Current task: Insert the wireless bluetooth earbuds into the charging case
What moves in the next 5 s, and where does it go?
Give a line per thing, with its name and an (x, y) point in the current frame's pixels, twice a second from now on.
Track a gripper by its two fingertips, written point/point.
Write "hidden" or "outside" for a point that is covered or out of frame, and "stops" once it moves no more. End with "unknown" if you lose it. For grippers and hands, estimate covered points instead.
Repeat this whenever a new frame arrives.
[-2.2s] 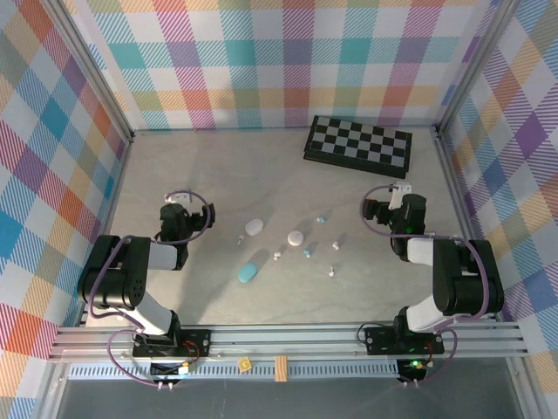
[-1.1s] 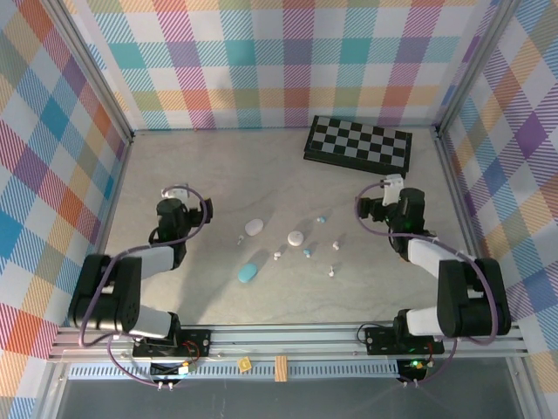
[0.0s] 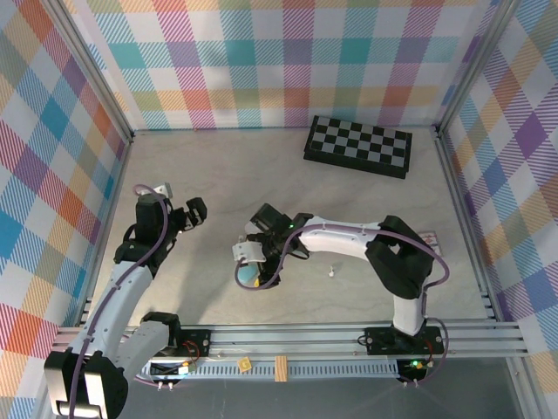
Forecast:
blue charging case: (247, 272) (247, 272) (247, 272) (259, 253) (275, 225) (278, 224) (280, 222) (280, 222) (281, 222) stops
robot's left gripper: (169, 214)/(198, 204) (169, 217)/(198, 206) (169, 217)/(199, 207) (185, 209)/(214, 204) (241, 204)/(263, 225) (267, 214)/(279, 240) (274, 216)/(281, 235) (276, 221)/(281, 233) (277, 222)/(281, 233) stops
robot's right gripper: (257, 283)/(249, 254) (254, 282)/(248, 263) (253, 279)/(250, 268) (264, 258)/(264, 248) (285, 228)/(287, 218) (287, 231)/(288, 221) (285, 230)/(285, 220) (285, 230)/(285, 220) (286, 233)/(286, 219) (290, 230)/(291, 209) (290, 229)/(293, 206)

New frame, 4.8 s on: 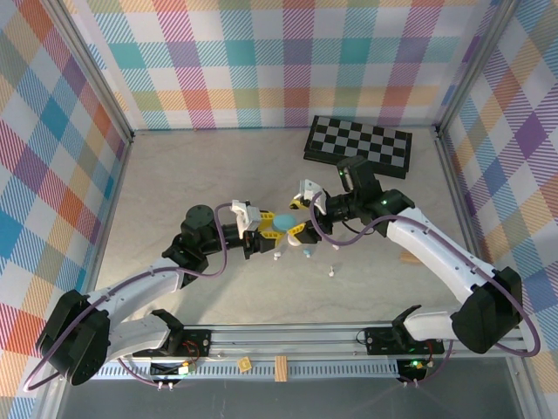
robot's right gripper: (289, 232)/(291, 208) (292, 222)/(296, 199) (290, 212)/(301, 183) (321, 184)/(340, 169) (324, 202)/(344, 207) (317, 206)/(332, 212) (300, 231)/(313, 234) (297, 242)/(309, 244) (297, 247)/(308, 248) (299, 252)/(307, 253) (299, 253)/(306, 254)

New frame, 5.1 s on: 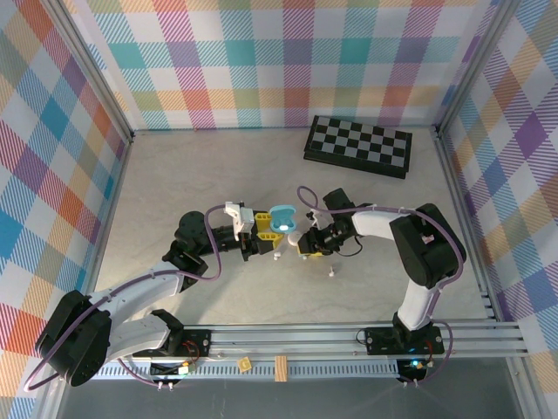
blue charging case: (282, 219) (282, 220) (282, 220) (282, 220) (282, 221) (282, 221) (282, 219) (282, 211) (288, 200) (290, 196) (290, 195)
blue earbud: (303, 256) (303, 256) (302, 257) (302, 259) (302, 258) (304, 255) hidden (327, 223) (318, 210) hidden hidden
robot's left gripper: (281, 223)/(283, 234) (280, 223)/(282, 235) (280, 223)/(282, 235) (281, 224)/(283, 236) (281, 224)/(283, 236) (281, 224)/(283, 236) (281, 224)/(283, 236) (281, 216)/(285, 227) (285, 203)/(290, 213) (289, 200)/(294, 209) (289, 198)/(294, 207)
robot's right gripper: (298, 253)/(306, 254) (295, 249)/(303, 249) (293, 252)/(301, 252) (295, 258)/(301, 258) (297, 258)/(301, 258) (304, 245)/(309, 245) (328, 232)/(332, 233) (330, 224)/(334, 225) (318, 203)/(322, 204) (299, 190)/(303, 191) (287, 189)/(291, 190)

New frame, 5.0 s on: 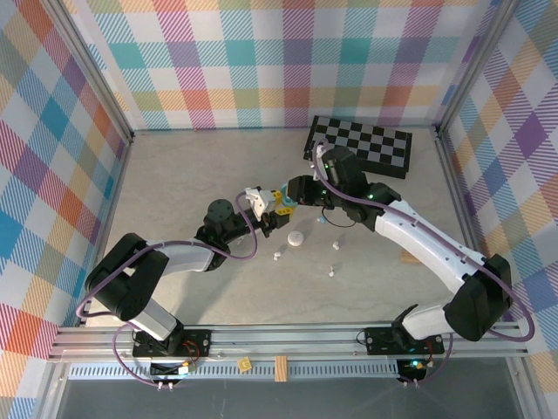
blue charging case: (290, 195) (290, 195) (290, 194) (288, 192) (282, 195) stops
blue earbud: (321, 219) (321, 219) (321, 219) (321, 219) (321, 219) hidden hidden (307, 218) hidden hidden (308, 220)
robot's left gripper: (289, 198)/(294, 207) (289, 197)/(294, 206) (289, 197)/(294, 206) (286, 196)/(291, 205) (279, 199)/(284, 209) stops
robot's right gripper: (287, 189)/(291, 190) (285, 192)/(290, 193) (283, 192)/(298, 192) (332, 197)/(348, 201) (318, 204)/(334, 208) (311, 213)/(325, 217) (303, 215)/(317, 217) (295, 207)/(308, 206) (294, 213)/(307, 212) (302, 228)/(313, 229) (299, 213)/(310, 214)

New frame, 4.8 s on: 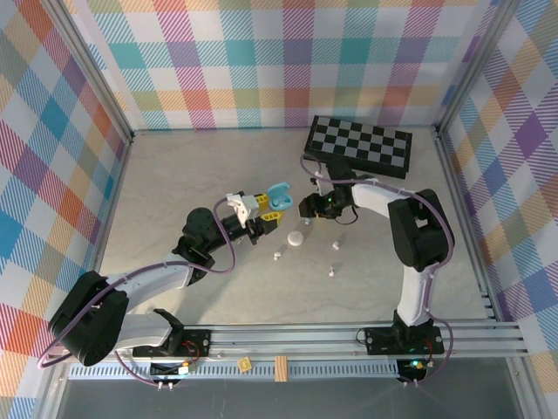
blue earbud: (308, 220) (308, 220) hidden (300, 226) (300, 226) hidden hidden hidden (289, 204) stops
robot's right gripper: (300, 215)/(312, 216) (300, 215)/(309, 216) (298, 221)/(306, 222) (297, 224)/(303, 226) (297, 225)/(302, 225) (307, 218)/(312, 218) (307, 193)/(312, 191) (297, 195)/(301, 191) (287, 200)/(292, 196) (286, 203)/(290, 198) (284, 205)/(290, 199)

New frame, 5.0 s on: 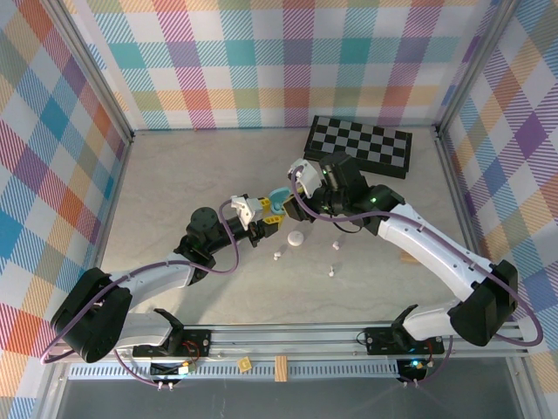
blue charging case: (281, 202) (281, 201) (279, 201) (280, 202) (282, 199) (282, 195) (285, 192) (294, 188) (300, 192) stops
robot's left gripper: (278, 205)/(283, 215) (278, 205)/(283, 214) (277, 203)/(283, 213) (276, 202)/(282, 212) (277, 200)/(283, 210) (279, 195)/(285, 205) (277, 192)/(285, 205) (268, 193)/(286, 221) (255, 204)/(277, 228) (243, 199)/(269, 218) (238, 209)/(259, 226)
robot's right gripper: (284, 206)/(290, 199) (286, 191)/(298, 181) (274, 176)/(294, 167) (283, 187)/(302, 178) (294, 188)/(302, 196) (283, 190)/(286, 199) (284, 192)/(285, 196) (298, 186)/(300, 190) (302, 189)/(305, 192) (306, 185)/(319, 193) (317, 185)/(335, 192)

